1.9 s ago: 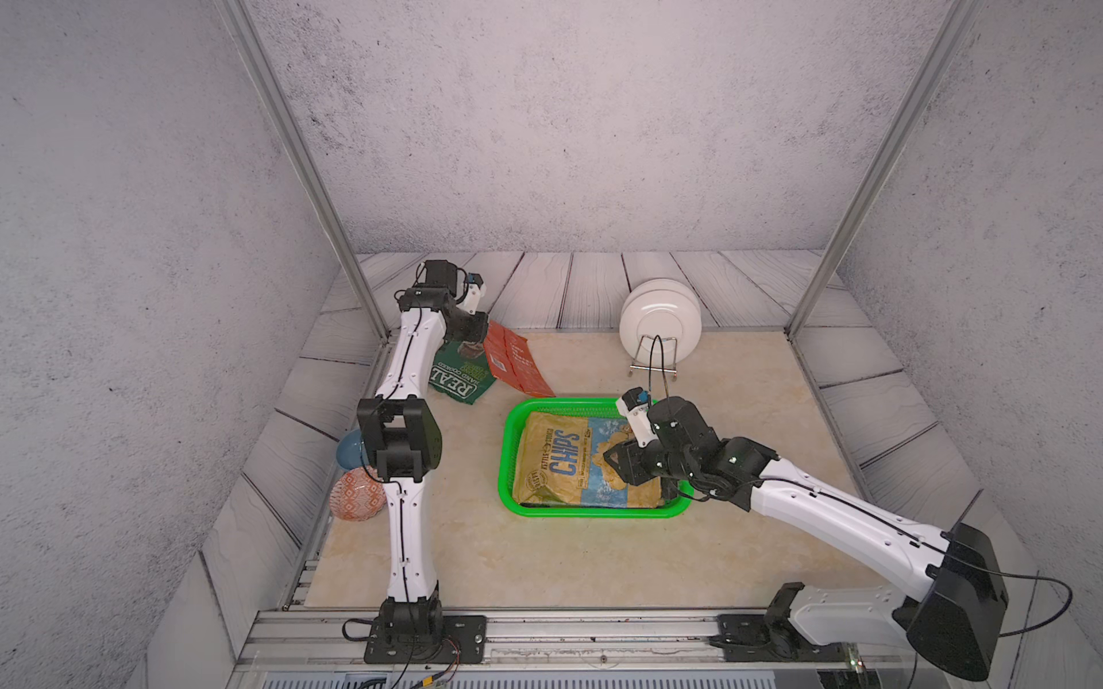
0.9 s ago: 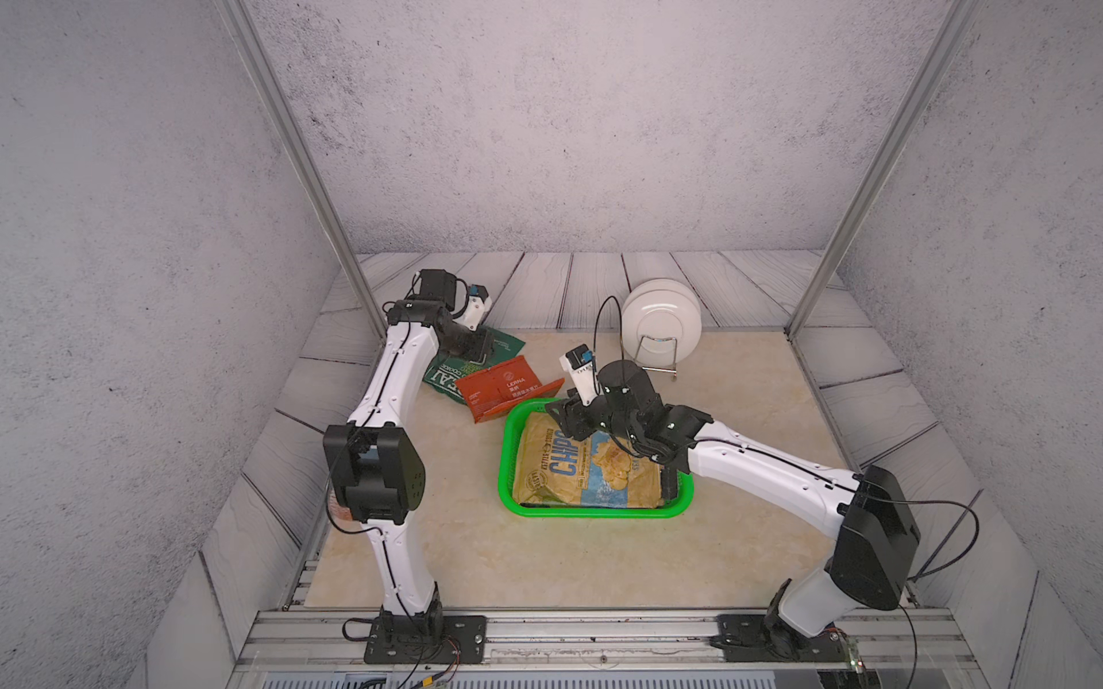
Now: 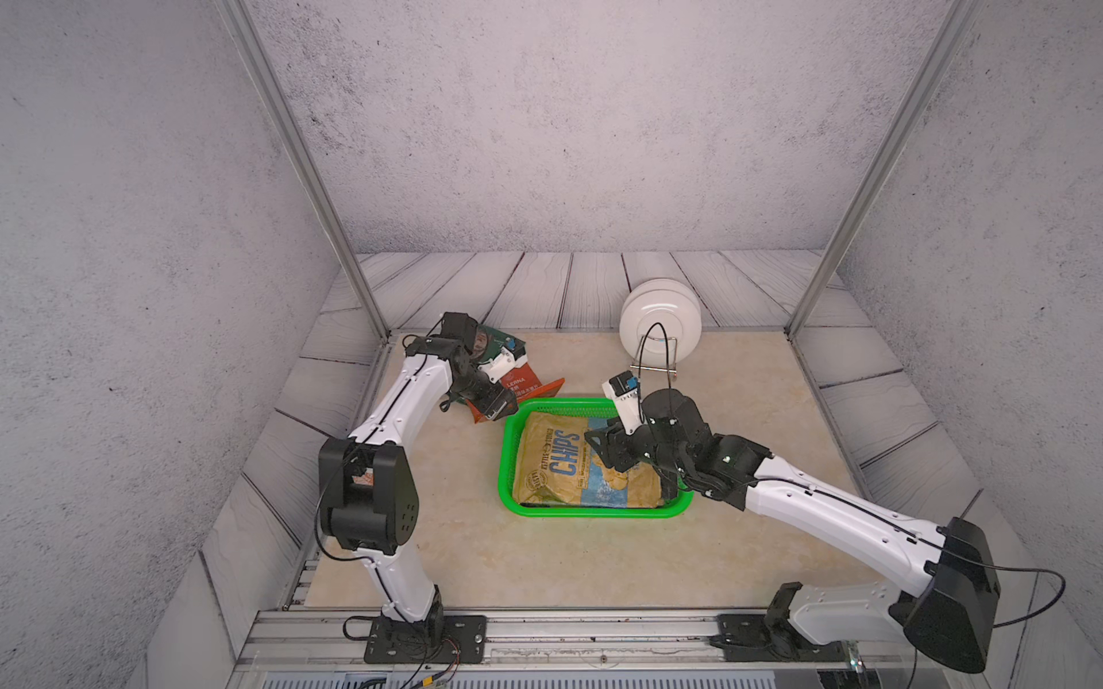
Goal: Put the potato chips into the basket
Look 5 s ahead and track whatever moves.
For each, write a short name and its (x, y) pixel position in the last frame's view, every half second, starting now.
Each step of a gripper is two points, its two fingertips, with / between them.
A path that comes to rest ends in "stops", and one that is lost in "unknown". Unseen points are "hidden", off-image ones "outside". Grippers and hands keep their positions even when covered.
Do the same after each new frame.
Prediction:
orange and cream chips bag: (510, 389) (510, 380) (509, 371) (514, 358) (526, 370) (536, 384) (551, 397) (584, 407) (619, 435) (616, 453) (600, 461)
robot's left gripper: (497, 393)/(515, 410) (505, 397)/(518, 408) (503, 381)/(503, 381) (489, 342)/(490, 343) (490, 331)/(491, 332) (505, 351)/(505, 352) (505, 360)/(506, 361) (486, 367)/(521, 397) (501, 378)/(527, 415) (491, 389)/(521, 418) (448, 416)/(484, 424)
robot's right gripper: (586, 436)/(608, 423) (589, 439)/(611, 427) (591, 439)/(613, 428) (599, 433)/(623, 419) (602, 421)/(623, 407) (583, 418)/(597, 403) (585, 404)/(585, 403) (623, 409)/(624, 408) (661, 432)/(662, 432) (652, 439)/(653, 438) (624, 441)/(625, 440)

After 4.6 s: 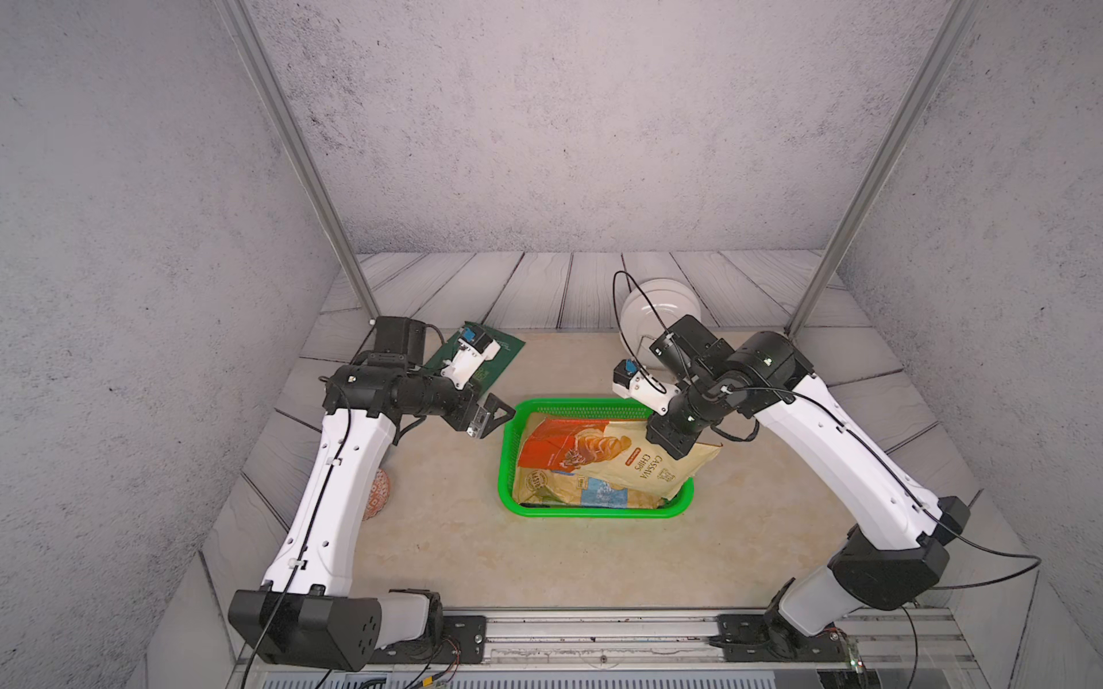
orange and cream chips bag: (615, 455) (598, 462) (589, 460) stops
robot's left gripper: (480, 388)/(512, 413) (449, 421)/(485, 428) (453, 421)/(489, 426) (457, 421)/(492, 427) (494, 424)/(512, 436) (524, 437)/(537, 450) (531, 447)/(545, 459) (533, 446)/(548, 460) (518, 397)/(545, 421) (443, 381)/(477, 382) (424, 390)/(452, 377)
robot's right gripper: (650, 439)/(651, 438) (622, 441)/(622, 440) (608, 441)/(610, 438) (604, 423)/(615, 406) (612, 419)/(630, 404) (594, 438)/(609, 435) (596, 455)/(612, 454) (600, 453)/(616, 453) (605, 434)/(622, 432) (612, 428)/(631, 425) (614, 430)/(632, 428)

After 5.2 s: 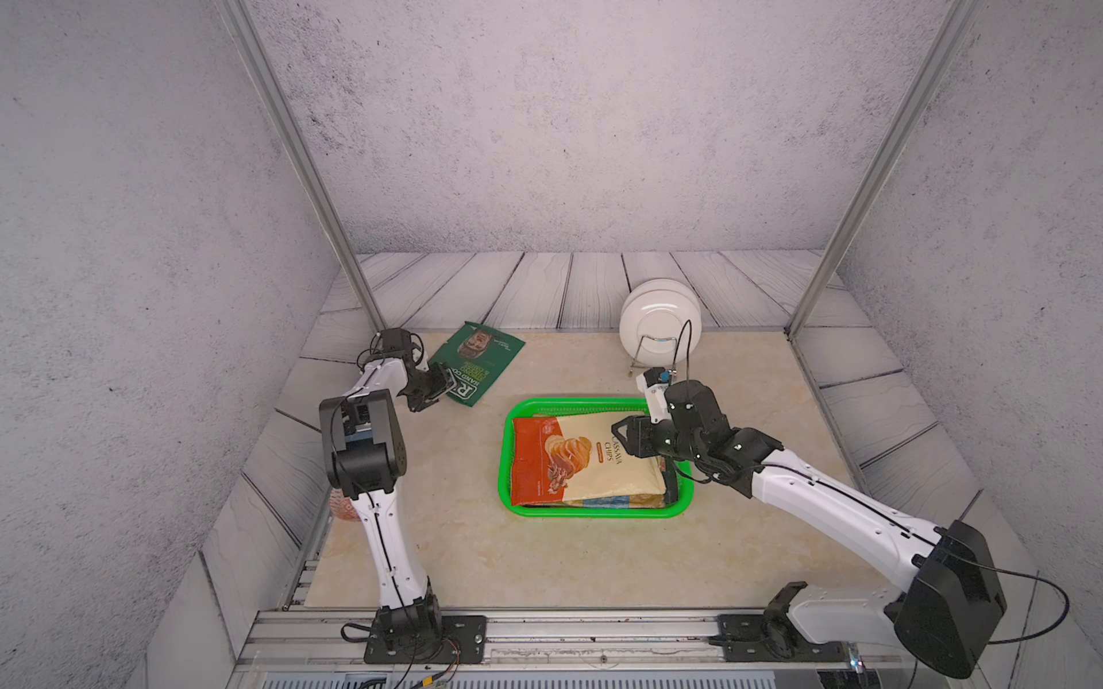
dark green chips bag: (469, 363) (469, 363) (472, 360) (470, 360) (488, 379) (528, 407) (563, 431) (575, 439) (588, 448) (598, 455) (598, 456)
robot's left gripper: (437, 399)/(460, 383) (445, 396)/(463, 378) (450, 388)/(456, 381) (448, 379)/(450, 377) (437, 345)/(440, 344) (473, 345)/(476, 346) (532, 430)/(534, 432) (560, 436)/(562, 438) (565, 441)/(568, 445) (532, 429)/(551, 457) (538, 434)/(552, 454)
robot's right gripper: (613, 428)/(631, 426) (614, 429)/(632, 427) (617, 425)/(635, 423) (621, 425)/(640, 422) (630, 429)/(649, 426) (649, 426)/(670, 424) (669, 426)/(691, 425) (665, 428)/(686, 426) (654, 430)/(676, 428) (639, 437)/(659, 435) (631, 448)/(643, 447)

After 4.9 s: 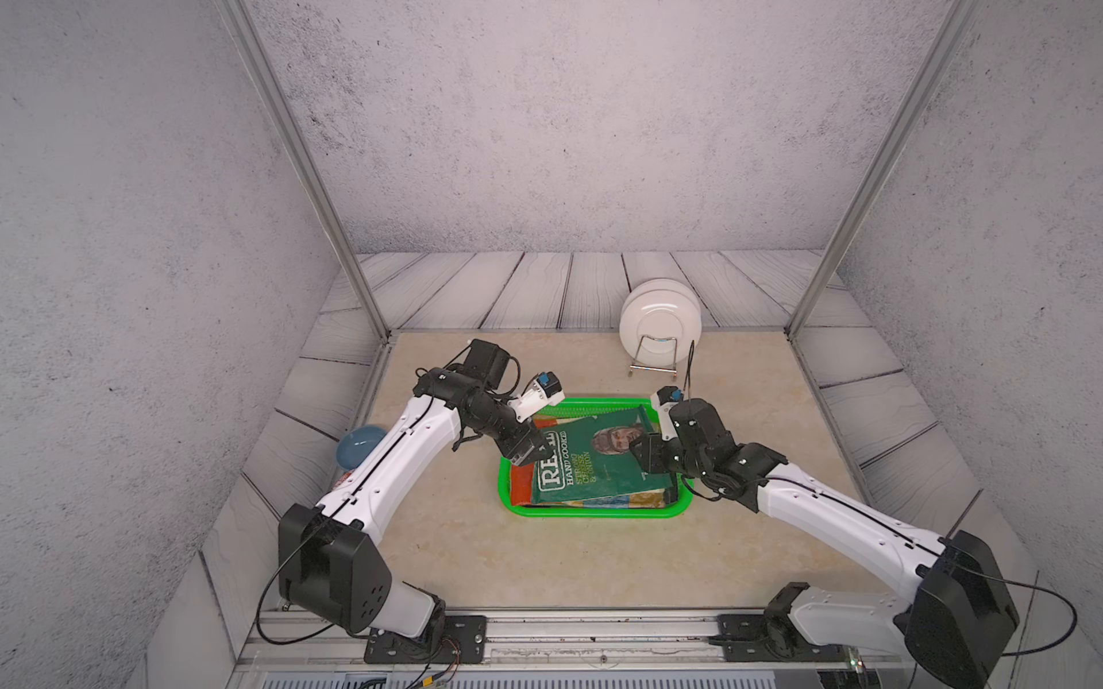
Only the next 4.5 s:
robot's left gripper: (535, 431)/(551, 455) (534, 449)/(547, 463) (526, 437)/(546, 460) (497, 390)/(532, 417) (440, 414)/(482, 422) (429, 429)/(469, 431) (417, 413)/(460, 413) (425, 425)/(465, 424) stops
robot's right gripper: (630, 445)/(647, 445) (631, 451)/(640, 451) (634, 450)/(647, 449) (659, 425)/(678, 425) (713, 423)/(740, 430) (717, 421)/(761, 434) (723, 428)/(769, 436) (712, 433)/(757, 431) stops

